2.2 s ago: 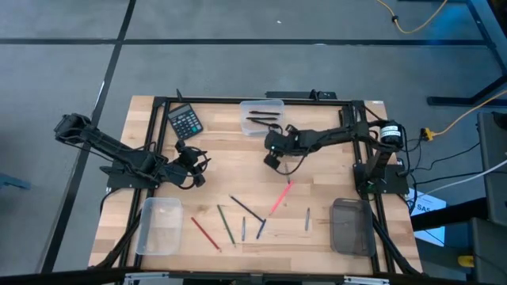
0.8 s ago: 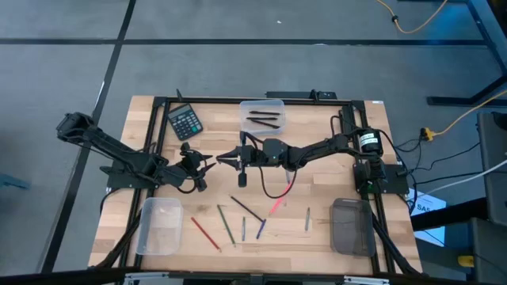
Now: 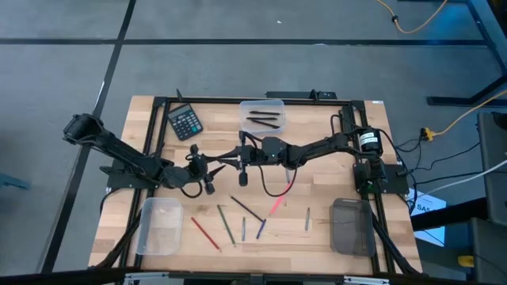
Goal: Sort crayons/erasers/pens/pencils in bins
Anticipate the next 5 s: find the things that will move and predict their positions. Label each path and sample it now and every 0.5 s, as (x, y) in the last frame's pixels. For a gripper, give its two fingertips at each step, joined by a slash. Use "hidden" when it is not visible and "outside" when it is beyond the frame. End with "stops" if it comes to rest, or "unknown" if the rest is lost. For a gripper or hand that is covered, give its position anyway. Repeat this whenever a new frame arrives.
robot's left gripper: (223, 158)/(226, 165) (224, 164)/(225, 164) (224, 166)/(224, 166) (221, 169)/(221, 169) (215, 185)/(215, 186) (228, 177)/(228, 177) (265, 189)/(265, 189) (223, 210)/(223, 211) (167, 231)/(167, 232) (159, 224)/(164, 227) (179, 217)/(184, 221)
robot's right gripper: (217, 160)/(217, 158) (219, 163)/(219, 161) (220, 163)/(220, 158) (233, 142)/(235, 135) (251, 140)/(254, 133) (250, 166)/(250, 160) (289, 162)/(291, 158) (283, 168)/(285, 164) (268, 160)/(269, 156) (269, 168)/(269, 164) (287, 180)/(286, 176)

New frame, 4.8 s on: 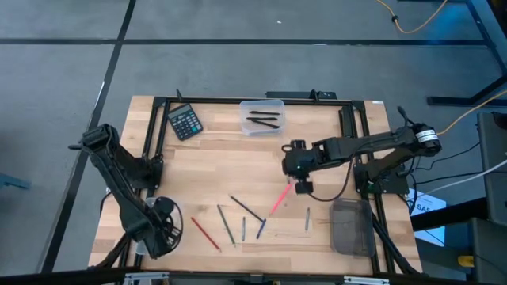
lavender gray crayon: (288, 173) hidden hidden hidden hidden hidden hidden (282, 173) (275, 188) (270, 188) (265, 188)
robot's left gripper: (159, 225)/(164, 228) (215, 214)/(217, 220) (236, 199)/(236, 205) (241, 184)/(241, 190) (247, 175)/(247, 181) (250, 176)/(250, 182) (253, 174)/(253, 179) (262, 174)/(262, 180) (265, 186)/(264, 192) (260, 185)/(260, 190) (260, 188)/(260, 189)
robot's right gripper: (288, 173)/(288, 168) (292, 183)/(292, 179) (283, 170)/(285, 167) (284, 170)/(287, 167) (285, 173)/(288, 171) (285, 174)/(288, 172) (285, 172)/(287, 171) (281, 173)/(283, 172) (271, 187)/(272, 185) (263, 189)/(263, 187) (260, 186)/(260, 185)

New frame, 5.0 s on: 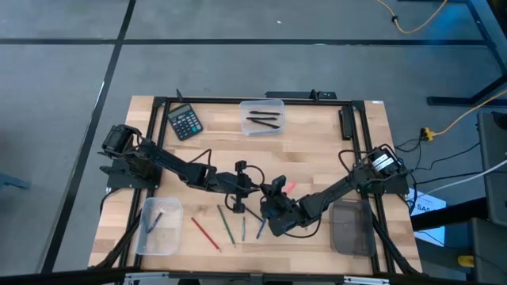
lavender gray crayon: (265, 188) (265, 189) hidden hidden hidden (263, 191) (262, 192) (260, 194) (257, 196) (251, 189) hidden
robot's left gripper: (260, 188)/(260, 189) (257, 181)/(258, 185) (255, 182)/(256, 188) (253, 181)/(254, 188) (253, 181)/(255, 188) (255, 183)/(255, 190) (261, 192)/(261, 199) (256, 190)/(256, 197) (255, 192)/(255, 195) (250, 188)/(250, 189) (207, 202)/(207, 202)
robot's right gripper: (260, 186)/(260, 185) (259, 187)/(259, 185) (264, 176)/(265, 173) (274, 189)/(277, 182) (281, 192)/(282, 189) (273, 189)/(274, 187) (268, 195)/(268, 193) (262, 196)/(262, 194) (261, 195)/(261, 193) (262, 193)/(262, 188) (267, 189)/(269, 179)

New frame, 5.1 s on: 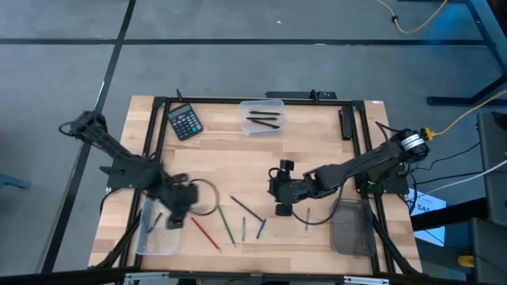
royal blue crayon: (261, 229) (261, 229) (261, 229) (261, 229) (261, 228) (261, 227) (259, 222) (251, 203) (243, 184) (244, 196) (244, 199)
robot's left gripper: (190, 208)/(190, 208) (156, 215)/(156, 216) (151, 225)/(151, 228) (154, 223)/(155, 227) (163, 224)/(164, 228) (201, 208)/(200, 213) (225, 194)/(225, 199) (232, 190)/(232, 197) (233, 189)/(233, 196) (243, 190)/(242, 198) (244, 199)/(243, 205)
robot's right gripper: (268, 192)/(269, 182) (265, 192)/(266, 183) (266, 201)/(267, 192) (266, 203)/(266, 194) (265, 224)/(261, 216) (265, 228)/(261, 221) (267, 224)/(266, 222) (261, 208)/(260, 206) (246, 186)/(246, 184) (246, 197)/(245, 195) (246, 200)/(246, 198)

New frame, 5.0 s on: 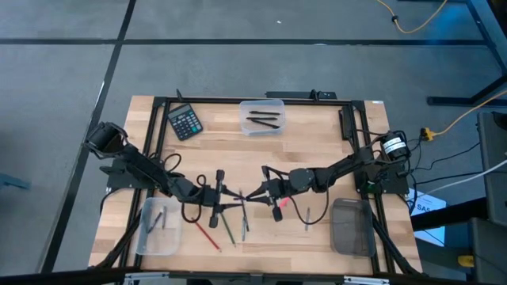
royal blue crayon: (244, 199) hidden hidden hidden hidden hidden (158, 226) stops
steel blue crayon: (243, 229) (243, 229) (243, 229) (243, 229) (243, 229) (243, 229) (243, 229) (246, 228) (242, 217) (237, 214) (232, 211)
dark pencil: (244, 211) (244, 211) (244, 211) (244, 211) (244, 211) (244, 211) (244, 211) (244, 209) hidden hidden (254, 197)
robot's left gripper: (244, 199)/(243, 205) (243, 200)/(243, 200) (226, 199)/(226, 200) (180, 217)/(180, 217) (158, 224)/(159, 226) (155, 222)/(158, 226) (175, 218)/(177, 222) (180, 210)/(181, 215) (203, 203)/(204, 208) (213, 204)/(213, 209) (218, 206)/(218, 212)
robot's right gripper: (246, 200)/(246, 198) (246, 200)/(246, 197) (244, 189)/(245, 181) (247, 191)/(248, 184) (250, 199)/(250, 191) (250, 215)/(248, 204) (243, 234)/(237, 226) (247, 223)/(244, 219) (246, 216)/(245, 214) (236, 211)/(235, 209) (233, 210)/(232, 208)

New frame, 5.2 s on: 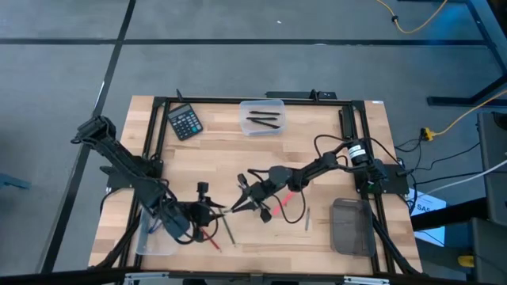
steel blue crayon: (230, 211) (230, 211) (227, 210) hidden hidden hidden (171, 230) stops
robot's left gripper: (225, 208)/(225, 214) (229, 213)/(228, 218) (226, 213)/(226, 214) (187, 225)/(187, 226) (166, 217)/(166, 219) (164, 211)/(165, 217) (196, 198)/(196, 204) (218, 205)/(218, 212) (228, 199)/(228, 205) (231, 192)/(231, 198) (233, 182)/(235, 188)
robot's right gripper: (232, 212)/(231, 210) (233, 212)/(231, 210) (231, 209)/(229, 206) (229, 198)/(228, 191) (233, 196)/(233, 189) (238, 197)/(237, 190) (275, 178)/(273, 171) (311, 210)/(308, 205) (312, 220)/(309, 216) (296, 221)/(294, 216) (291, 218)/(291, 217)

